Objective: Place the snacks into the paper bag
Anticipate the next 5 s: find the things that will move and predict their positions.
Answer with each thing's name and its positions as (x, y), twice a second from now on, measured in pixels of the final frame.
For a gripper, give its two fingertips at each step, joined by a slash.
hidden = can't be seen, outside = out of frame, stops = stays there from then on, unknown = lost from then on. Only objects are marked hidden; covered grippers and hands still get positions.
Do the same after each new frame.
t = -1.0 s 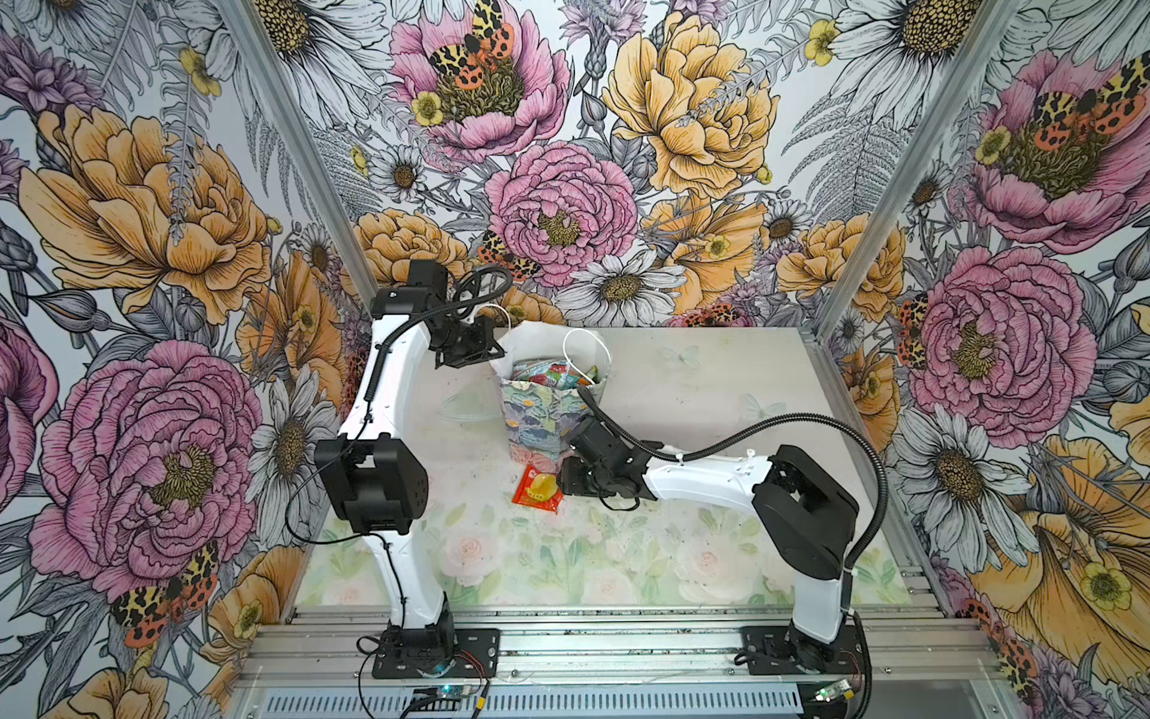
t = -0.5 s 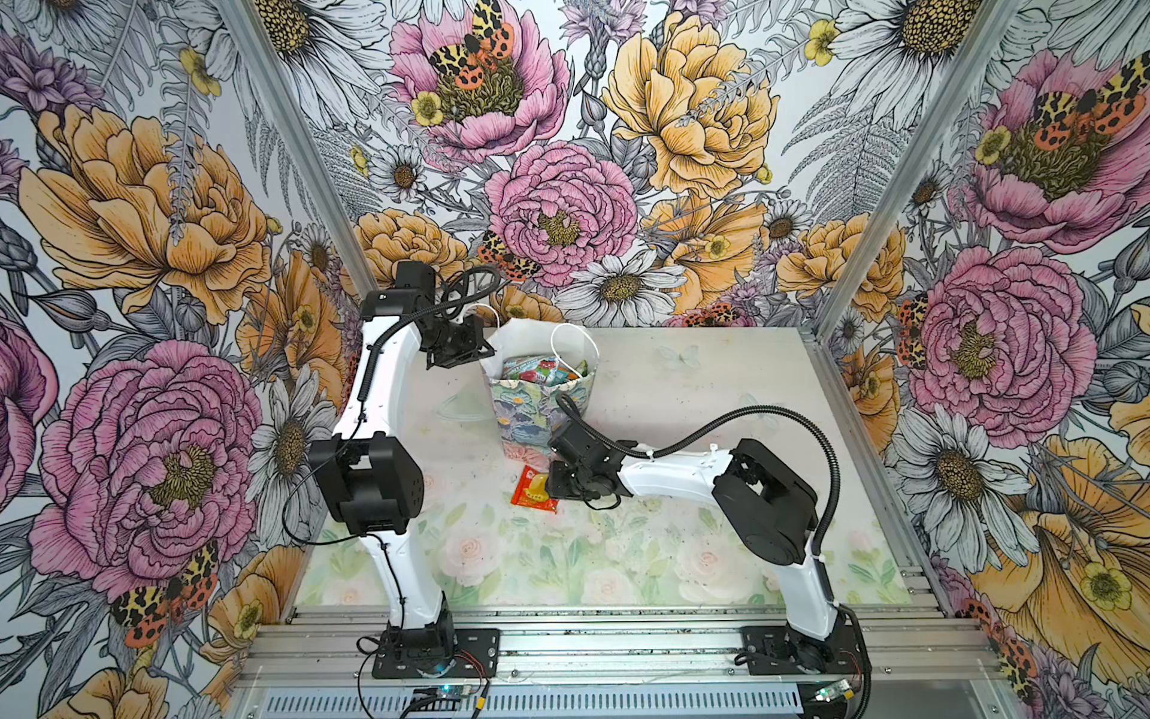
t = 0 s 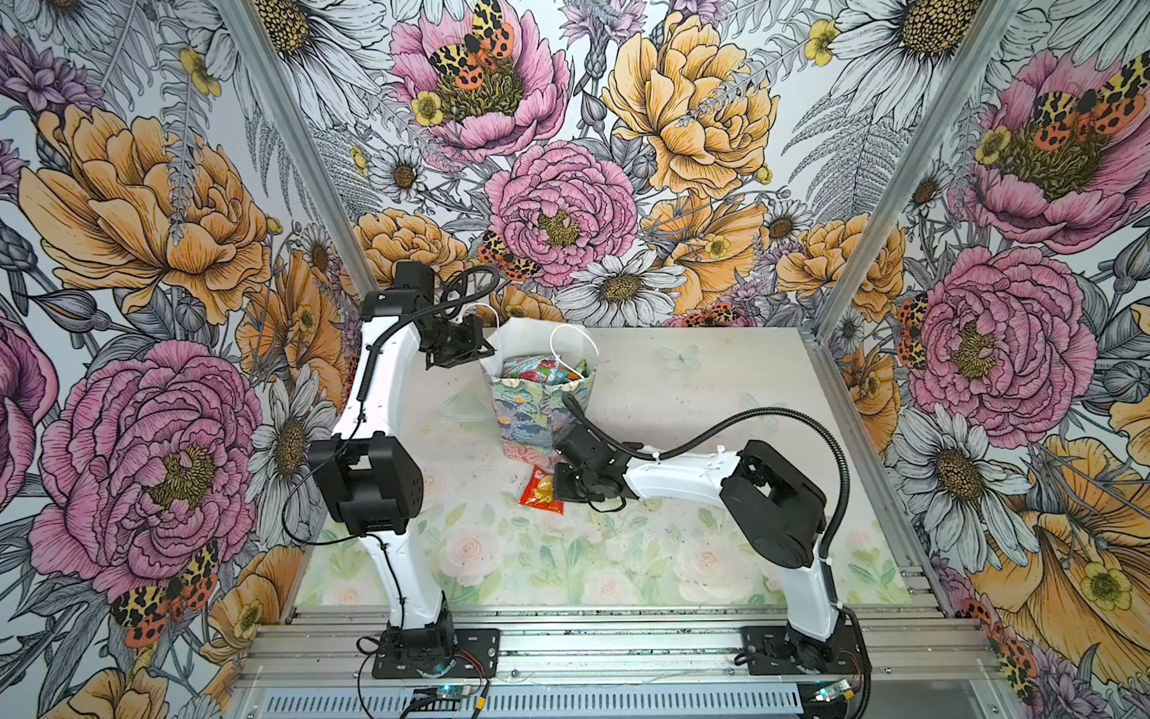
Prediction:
red and yellow snack packet: (544, 491) (603, 435) (583, 352) (526, 331) (519, 334) (525, 339) (521, 374) stops
robot's left gripper: (493, 352)/(493, 352) (494, 352)/(494, 352) (496, 352)/(496, 352) (497, 352)/(497, 352) (497, 352)/(497, 352) (497, 352)/(497, 352) (493, 353)/(500, 350) (481, 350)/(510, 340) (452, 342)/(492, 331) (423, 408)/(464, 394) (412, 429)/(454, 413)
robot's right gripper: (559, 488)/(562, 488) (622, 440)/(625, 440) (610, 343)/(613, 343) (542, 328)/(544, 328) (543, 329)/(545, 329) (544, 334)/(546, 334) (522, 321)/(550, 318) (535, 290)/(580, 280) (613, 313)/(663, 302) (738, 406)/(789, 413) (761, 425)/(810, 434)

